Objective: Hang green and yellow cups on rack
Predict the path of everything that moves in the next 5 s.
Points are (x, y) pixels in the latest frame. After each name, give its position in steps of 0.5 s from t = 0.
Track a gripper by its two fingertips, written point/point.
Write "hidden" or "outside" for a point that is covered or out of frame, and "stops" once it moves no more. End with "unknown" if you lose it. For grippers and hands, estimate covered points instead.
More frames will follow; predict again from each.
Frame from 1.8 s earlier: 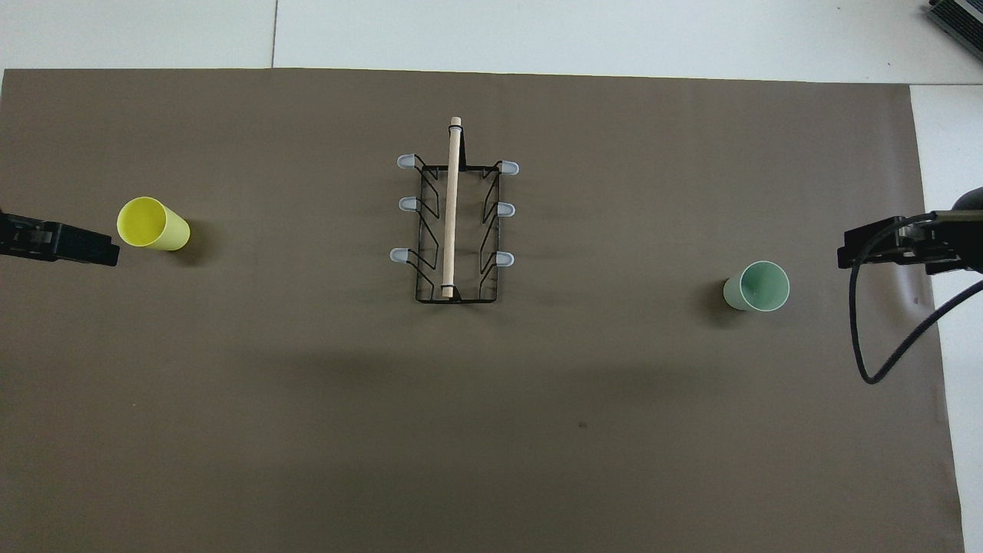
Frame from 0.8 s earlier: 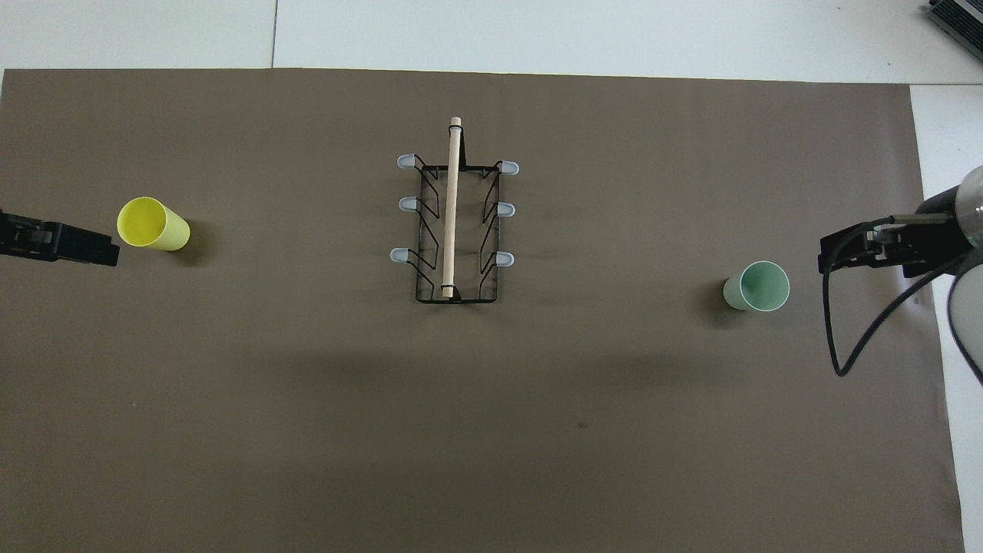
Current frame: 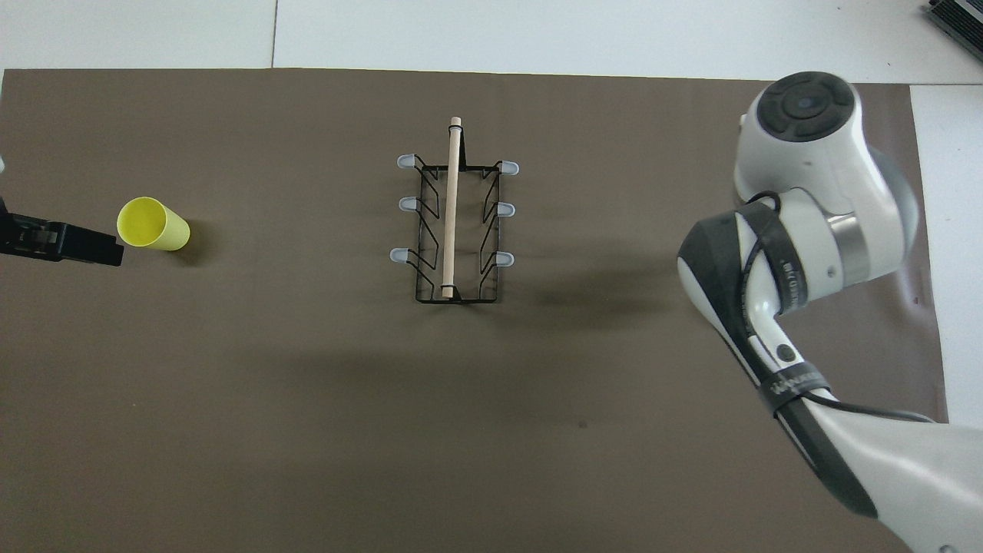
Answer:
green cup: hidden hidden (757, 287) (758, 287) (761, 287) (765, 284) (765, 283) hidden (680, 233) (638, 202) (601, 184)
robot's left gripper: (112, 254)/(30, 245) (106, 245)/(24, 239) (78, 190)/(5, 209) (64, 174)/(11, 222) (74, 168)/(50, 227) (72, 170)/(73, 227) (95, 190)/(107, 239) (128, 209)/(144, 256) (140, 213)/(162, 257) (151, 209)/(176, 253) (165, 199)/(191, 244)
robot's right gripper: (785, 213)/(740, 259) (741, 233)/(727, 288) (727, 250)/(723, 304) (746, 253)/(746, 306) (749, 261)/(751, 314) (760, 264)/(760, 302) (753, 253)/(742, 291) (730, 237)/(710, 275) (689, 214)/(662, 251) (647, 190)/(613, 225) (606, 167)/(570, 199)

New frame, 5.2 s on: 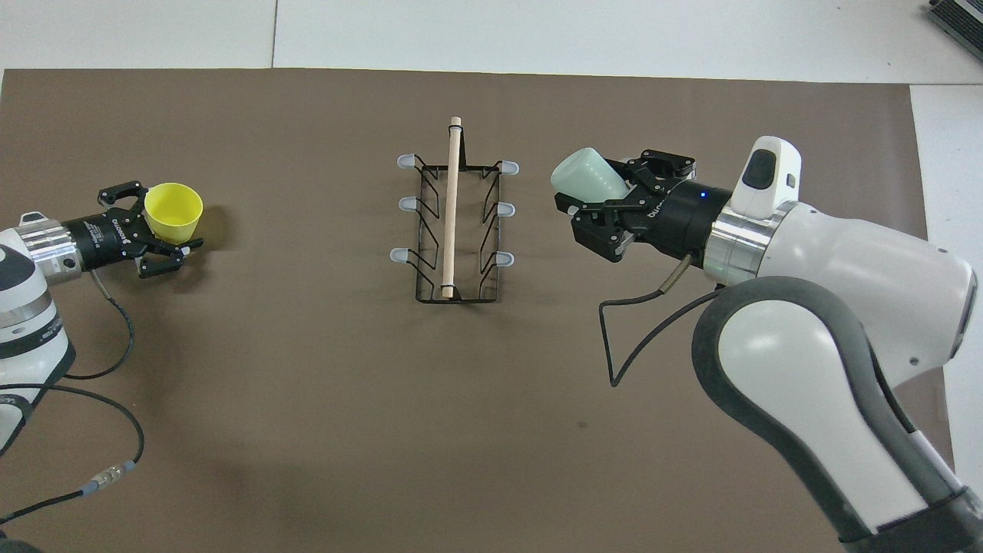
yellow cup: (174, 214) (181, 199) (143, 187) (131, 184) (156, 191) (187, 199) (200, 201) (209, 194) (252, 198) (308, 212) (350, 222)
green cup: (590, 181) (564, 191) (541, 211) (520, 235) (510, 246) (503, 250) (500, 246) (507, 235) (505, 241) (501, 251) (496, 261)
robot's left gripper: (174, 194)/(199, 238) (172, 184)/(193, 218) (130, 164)/(150, 205) (120, 160)/(133, 205) (170, 166)/(165, 212) (198, 172)/(182, 214) (201, 167)/(178, 208) (216, 160)/(187, 198) (258, 156)/(221, 185) (315, 171)/(270, 188) (372, 191)/(328, 208)
robot's right gripper: (596, 167)/(561, 199) (568, 174)/(532, 205) (545, 191)/(511, 221) (518, 216)/(489, 247) (507, 225)/(481, 256) (499, 226)/(475, 260) (496, 224)/(472, 260) (507, 209)/(481, 244) (502, 221)/(477, 254) (505, 228)/(478, 263) (521, 215)/(485, 258)

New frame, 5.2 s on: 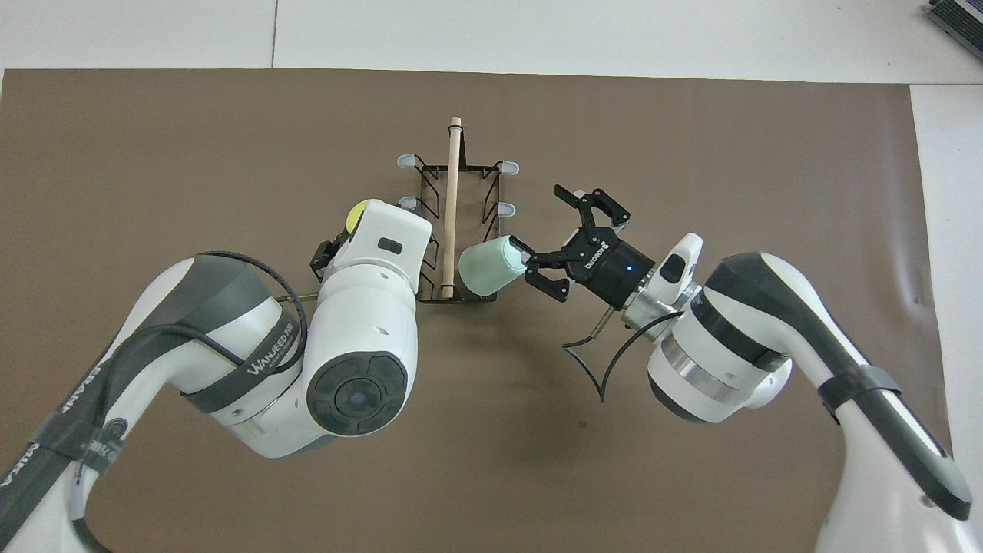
yellow cup: (370, 227) (390, 245) (404, 257) hidden (405, 257) stops
robot's left gripper: (397, 211)/(354, 228) (416, 234)/(375, 250) (426, 234)/(368, 257) (402, 207)/(340, 229) (305, 198)/(232, 202) (181, 215)/(105, 201) (117, 249)/(39, 231) (136, 256)/(57, 244) (145, 265)/(65, 257) stops
robot's right gripper: (555, 189)/(514, 236) (636, 156)/(599, 212) (737, 148)/(710, 210) (804, 158)/(777, 219) (867, 152)/(820, 210) (920, 179)/(846, 218) (911, 239)/(829, 243) (930, 278)/(846, 274) stops

